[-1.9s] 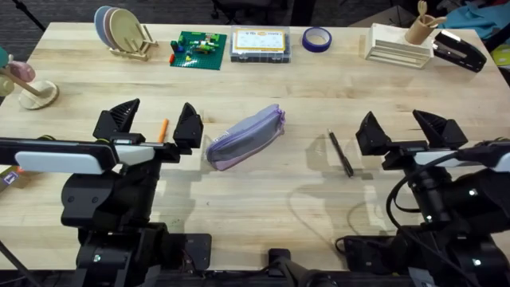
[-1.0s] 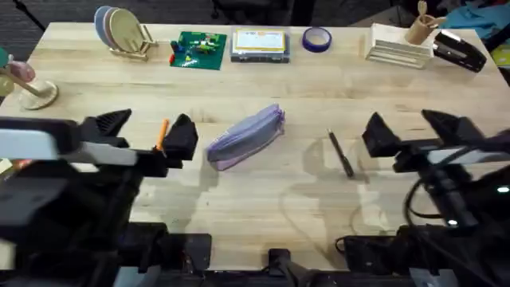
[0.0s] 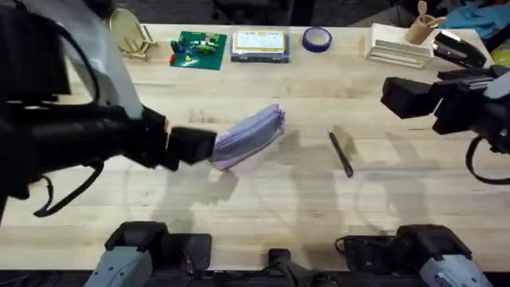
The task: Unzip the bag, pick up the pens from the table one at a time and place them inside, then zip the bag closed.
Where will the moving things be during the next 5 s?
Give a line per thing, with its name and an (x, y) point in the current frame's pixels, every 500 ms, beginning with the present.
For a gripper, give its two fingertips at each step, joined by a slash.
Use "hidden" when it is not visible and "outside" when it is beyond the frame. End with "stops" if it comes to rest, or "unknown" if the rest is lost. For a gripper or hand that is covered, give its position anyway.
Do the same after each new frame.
robot's left gripper: (166, 115)/(208, 130) (182, 122)/(213, 150) (202, 122)/(227, 145) (213, 132)/(235, 152) (214, 130)/(235, 149) (215, 133)/(234, 150) (223, 137)/(226, 140) stops
robot's right gripper: (391, 74)/(442, 69) (387, 75)/(436, 69) (385, 76)/(434, 69) (385, 76)/(434, 69) (385, 76)/(434, 69) (385, 76)/(434, 68) (385, 76)/(434, 68) (358, 83)/(395, 74) (299, 104)/(323, 87) (288, 107)/(311, 98) (275, 110)/(298, 107)

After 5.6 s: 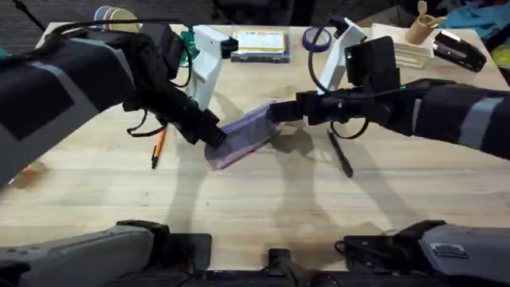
robot's right gripper: (268, 113)/(287, 111) (273, 108)/(280, 107) (277, 107)/(277, 107) (273, 103)/(273, 103) (250, 119)/(250, 119) (255, 124)/(280, 105) (272, 113)/(299, 97) (269, 112)/(292, 97) (274, 106)/(284, 100) (277, 101)/(277, 101) (266, 110)/(266, 110)

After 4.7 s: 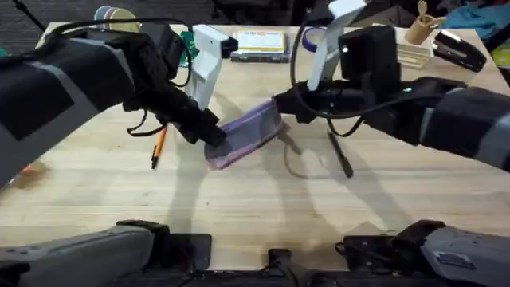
robot's left gripper: (224, 137)/(224, 137) (223, 138)/(223, 138) (223, 138)/(223, 138) (223, 137)/(223, 137) (218, 132)/(228, 141) (212, 127)/(235, 147) (199, 112)/(224, 136) (172, 92)/(208, 130) (165, 90)/(204, 131) stops
robot's right gripper: (275, 96)/(275, 96) (254, 119)/(254, 119) (229, 131)/(229, 131) (217, 145)/(240, 118) (245, 124)/(270, 90) (259, 105)/(283, 71) (256, 114)/(273, 77) (255, 109)/(267, 69) (258, 108)/(251, 60) (260, 106)/(260, 106) (254, 116)/(254, 116)

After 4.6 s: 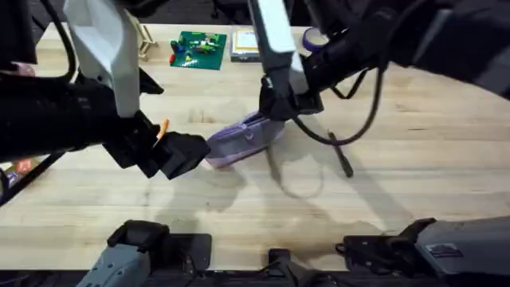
robot's right gripper: (259, 110)/(259, 110) (252, 115)/(252, 115) (244, 124)/(244, 124) (249, 139)/(238, 104) (249, 139)/(238, 103) (253, 128)/(243, 85) (259, 121)/(255, 77) (257, 100)/(257, 100) (260, 115)/(260, 115) (255, 121)/(255, 120) (247, 137)/(247, 136)

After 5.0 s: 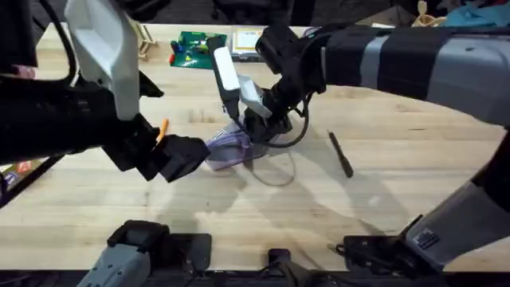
black pen: (340, 153) (340, 153) (340, 153) (340, 153) (340, 153) (340, 153) (340, 153) (340, 153) (335, 135) (330, 117) (316, 100)
robot's right gripper: (247, 137)/(247, 136) (253, 151)/(243, 119) (255, 151)/(247, 118) (286, 120)/(292, 82) (319, 100)/(347, 74) (322, 106)/(350, 82) (335, 110)/(366, 94) (325, 132)/(354, 121) (318, 144)/(346, 130) (333, 133)/(334, 133) (304, 74)/(304, 74)

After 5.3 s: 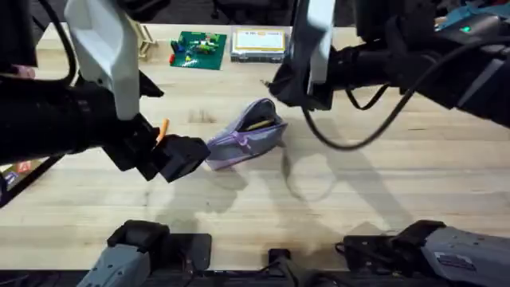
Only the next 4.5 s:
black pen: (288, 93) (275, 110) (265, 124) hidden hidden hidden hidden hidden hidden hidden
robot's left gripper: (166, 93)/(203, 134) (166, 93)/(203, 134) (166, 94)/(203, 135) (166, 94)/(203, 135) (166, 94)/(203, 135) (166, 94)/(203, 135) (166, 94)/(203, 135) (133, 99)/(178, 134) (82, 103)/(143, 126) (83, 116)/(138, 129)
robot's right gripper: (270, 85)/(270, 85) (264, 106)/(264, 106) (264, 120)/(264, 120) (248, 136)/(248, 135) (237, 142)/(237, 142) (244, 156)/(225, 122) (241, 147)/(232, 107) (244, 105)/(255, 56) stops

